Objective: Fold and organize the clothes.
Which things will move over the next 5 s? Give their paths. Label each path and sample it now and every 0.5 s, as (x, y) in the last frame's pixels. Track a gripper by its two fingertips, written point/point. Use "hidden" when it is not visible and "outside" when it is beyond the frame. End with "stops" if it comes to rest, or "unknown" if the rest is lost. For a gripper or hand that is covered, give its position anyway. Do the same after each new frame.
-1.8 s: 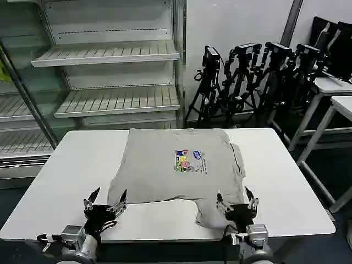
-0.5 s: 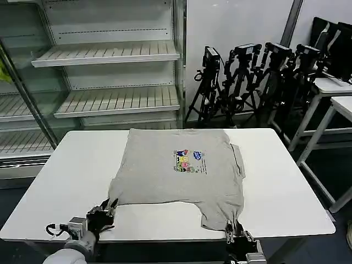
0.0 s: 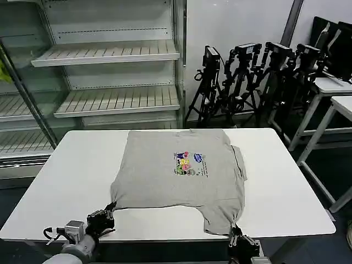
gray printed T-shirt: (183, 172) (182, 177) (180, 169) (178, 164) (178, 164) (178, 164) (179, 164) (180, 164) (182, 171) (185, 181) (187, 188)
robot's left gripper: (115, 202)/(115, 202) (107, 205)/(107, 205) (103, 189)/(104, 189) (108, 175)/(108, 175) (116, 172)/(116, 173) (109, 171)/(128, 175) (109, 179)/(128, 183) (120, 187)/(120, 187) (122, 190)/(122, 190) (120, 197)/(120, 197) (108, 217)/(130, 221)
robot's right gripper: (232, 220)/(232, 220) (243, 208)/(243, 208) (242, 179)/(242, 179) (230, 160)/(230, 160) (224, 156)/(224, 156) (215, 160)/(234, 156) (228, 171)/(247, 169) (238, 181)/(238, 181) (239, 187)/(239, 187) (248, 198)/(248, 198) (248, 198)/(272, 196)

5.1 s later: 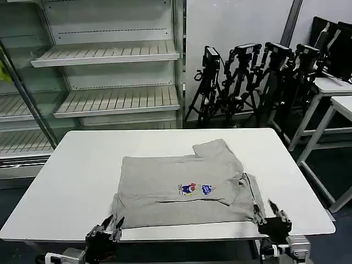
gray printed T-shirt: (188, 189) (188, 189) (188, 189) (187, 189) (187, 189) (185, 188) (184, 187) (184, 185) (186, 188) (186, 193) (186, 198)
robot's left gripper: (106, 215)/(128, 219) (103, 181)/(124, 184) (113, 156)/(131, 158) (119, 154)/(135, 155) (128, 157)/(128, 157) (127, 161)/(128, 161) (127, 156)/(128, 156) (127, 151)/(128, 152) (127, 163)/(127, 163) (126, 182)/(127, 182) (118, 184)/(136, 190)
robot's right gripper: (250, 193)/(274, 190) (241, 154)/(262, 152) (228, 135)/(246, 133) (223, 138)/(239, 137) (223, 142)/(223, 142) (218, 144)/(218, 144) (218, 137)/(218, 137) (225, 127)/(225, 127) (236, 143)/(236, 143) (242, 165)/(242, 165) (234, 173)/(253, 171)

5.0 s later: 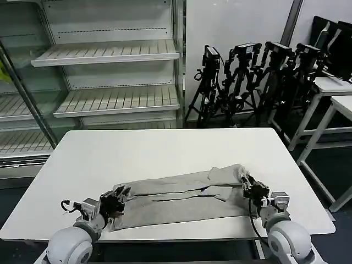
gray printed T-shirt: (186, 198) (186, 198) (186, 198) (186, 198) (175, 198) (146, 197) (142, 195) (155, 194) (164, 193) stops
robot's left gripper: (118, 184)/(136, 190) (111, 186)/(131, 188) (123, 193)/(123, 193) (125, 195)/(125, 195) (116, 196)/(117, 196) (78, 185)/(79, 185) (93, 167)/(93, 167) (143, 165)/(144, 165) (166, 172)/(176, 162) (168, 171)/(179, 161) (135, 178)/(148, 170)
robot's right gripper: (234, 173)/(253, 171) (244, 174)/(265, 174) (246, 177)/(268, 176) (246, 176)/(269, 175) (248, 173)/(270, 172) (247, 171)/(269, 170) (247, 172)/(270, 171) (246, 173)/(268, 172) (245, 171)/(267, 171) stops

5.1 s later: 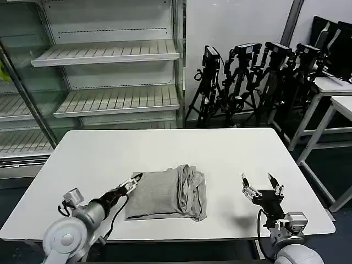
gray printed T-shirt: (167, 194) (167, 194) (169, 193) (171, 193) (171, 192) (153, 190) (104, 182) (86, 172) (128, 173) (169, 174) (178, 174)
robot's left gripper: (129, 181)/(142, 173) (124, 192)/(137, 185) (137, 193)/(149, 185) (147, 185)/(148, 185) (147, 180)/(147, 180) (139, 179)/(139, 179) (76, 172)/(76, 172) (77, 152)/(78, 152) (165, 167)/(166, 167) (196, 157)/(214, 161) (180, 142)/(199, 146)
robot's right gripper: (243, 172)/(265, 171) (244, 172)/(266, 171) (245, 171)/(267, 170) (245, 172)/(268, 171) (245, 172)/(268, 172) (246, 172)/(268, 171) (241, 169)/(262, 168) (236, 169)/(258, 167) (243, 173)/(266, 172) (245, 174)/(268, 174) (245, 170)/(269, 170)

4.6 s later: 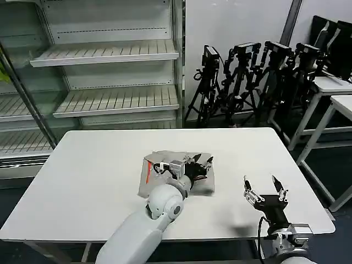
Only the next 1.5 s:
robot's left gripper: (198, 155)/(216, 159) (167, 141)/(187, 145) (121, 161)/(144, 163) (111, 172)/(135, 174)

